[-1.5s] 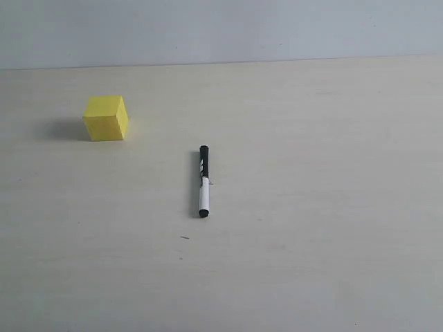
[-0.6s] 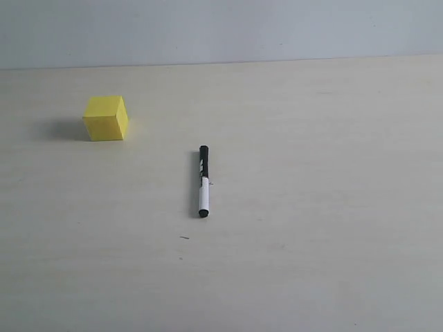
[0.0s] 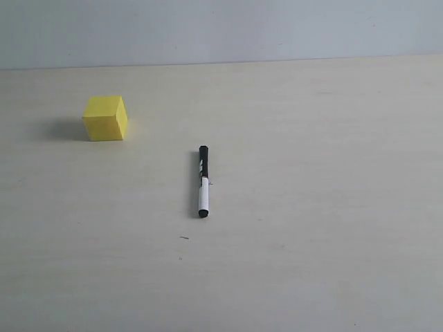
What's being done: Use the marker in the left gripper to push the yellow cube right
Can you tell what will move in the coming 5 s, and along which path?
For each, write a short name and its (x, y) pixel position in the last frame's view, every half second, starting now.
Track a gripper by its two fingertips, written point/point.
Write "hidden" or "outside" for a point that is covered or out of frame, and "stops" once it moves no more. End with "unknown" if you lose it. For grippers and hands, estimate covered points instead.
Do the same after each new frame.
black and white marker: (204, 181) (204, 181) (204, 181) (204, 181) (204, 181) (204, 181) (206, 172) (212, 148) (206, 104) (163, 75) (63, 57)
robot's left gripper: outside outside (85, 88)/(118, 86) (187, 140)/(216, 140) (195, 159)/(223, 161) (191, 175)/(219, 177) (191, 191)/(219, 194) (202, 185)/(214, 187) (197, 112)/(206, 121) (152, 71)/(155, 83) (52, 51)/(52, 62)

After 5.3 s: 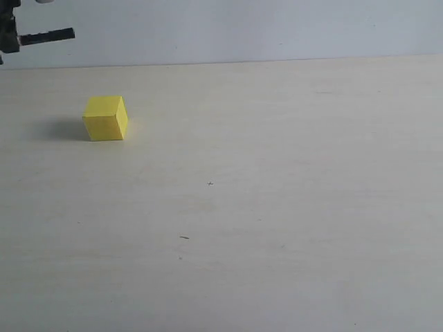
black and white marker: (22, 40) (22, 102) (26, 113) (31, 112) (35, 107) (31, 112) (36, 115) (43, 117) (65, 118) (72, 117) (107, 125)
yellow cube: (105, 118) (105, 118) (105, 118) (105, 118) (105, 118) (105, 118) (114, 119) (126, 119) (133, 119) (158, 122) (170, 123)
robot's left gripper: (11, 38)/(12, 49) (11, 100)/(9, 109) (15, 127)/(12, 135) (20, 114)/(19, 122) (29, 98)/(27, 107) (24, 112)/(21, 120) (22, 124)/(19, 132) (69, 119)/(66, 127) (45, 117)/(42, 125) (74, 115)/(72, 123) (98, 122)/(94, 130)

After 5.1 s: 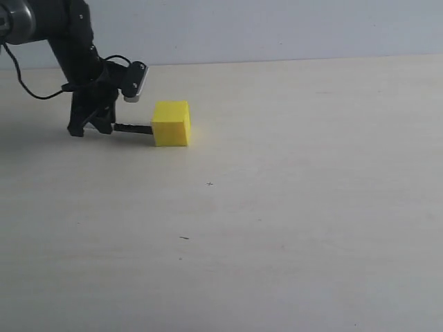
black and white marker: (116, 127) (112, 129) (113, 129) (136, 121) (160, 119) (174, 124) (181, 120) (197, 102) (200, 105) (212, 121) (232, 134)
yellow cube: (171, 123) (178, 124) (188, 124) (209, 124) (225, 124) (237, 125) (254, 126) (270, 125) (280, 125) (286, 126) (294, 127)
robot's left gripper: (110, 125)/(106, 133) (107, 124)/(103, 132) (100, 130)/(97, 138) (153, 116)/(150, 124) (137, 118)/(135, 126) (181, 116)/(179, 125) (166, 123)/(167, 131) (208, 113)/(209, 123) (185, 103)/(187, 112) (212, 131)/(212, 140) (228, 139)/(228, 148)

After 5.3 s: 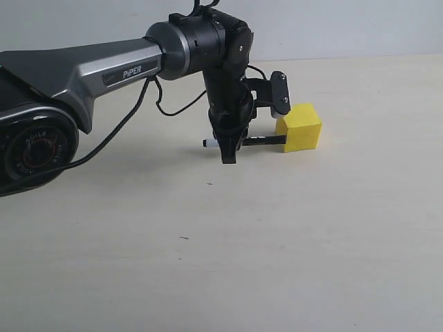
black and white marker: (244, 141) (245, 138) (245, 135) (248, 132) (256, 132) (265, 131) (265, 124) (271, 125) (284, 121) (273, 121) (256, 121)
yellow cube: (298, 127) (302, 127) (305, 127) (308, 127) (312, 126) (323, 124) (323, 124) (324, 124) (325, 125) stops
robot's left gripper: (234, 140)/(234, 149) (218, 137)/(219, 146) (243, 128)/(245, 138) (233, 139)/(236, 148) (248, 134)/(252, 144) (249, 132)/(253, 142) (253, 127)/(258, 136) (245, 137)/(251, 145) (273, 125)/(280, 133) (254, 119)/(261, 127) (256, 129)/(263, 137)

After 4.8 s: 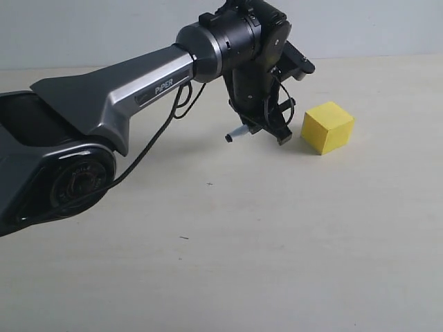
black and white marker: (260, 120) (249, 122) (242, 134) (250, 140) (267, 138) (284, 136) (291, 130) (288, 133) (284, 135) (290, 128) (270, 120)
yellow cube: (327, 127) (328, 128) (329, 128) (330, 127) (333, 126) (336, 124) (338, 122) (338, 122) (338, 122) (341, 122) (342, 122)
robot's left gripper: (249, 123)/(255, 131) (252, 127)/(258, 135) (227, 150)/(233, 157) (242, 148)/(249, 155) (253, 154)/(260, 162) (275, 143)/(283, 150) (280, 130)/(288, 137) (251, 141)/(259, 148) (273, 140)/(281, 147) (280, 133)/(288, 140) (259, 110)/(268, 117)

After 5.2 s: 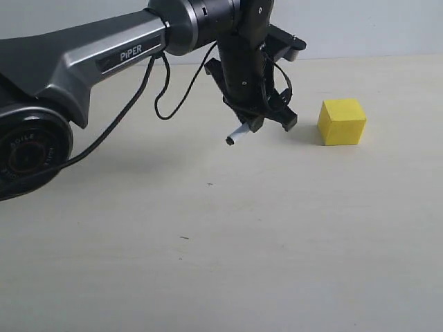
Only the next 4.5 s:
black and white marker: (259, 116) (213, 150) (207, 180) (208, 194) (207, 202) (210, 199) stops
robot's left gripper: (248, 121)/(257, 128) (204, 159)/(216, 164) (204, 191)/(217, 190) (204, 219)/(216, 217) (204, 215)/(217, 213) (203, 212)/(216, 210) (197, 211)/(223, 206) (197, 211)/(223, 205) (203, 183)/(215, 181) (186, 183)/(186, 183)

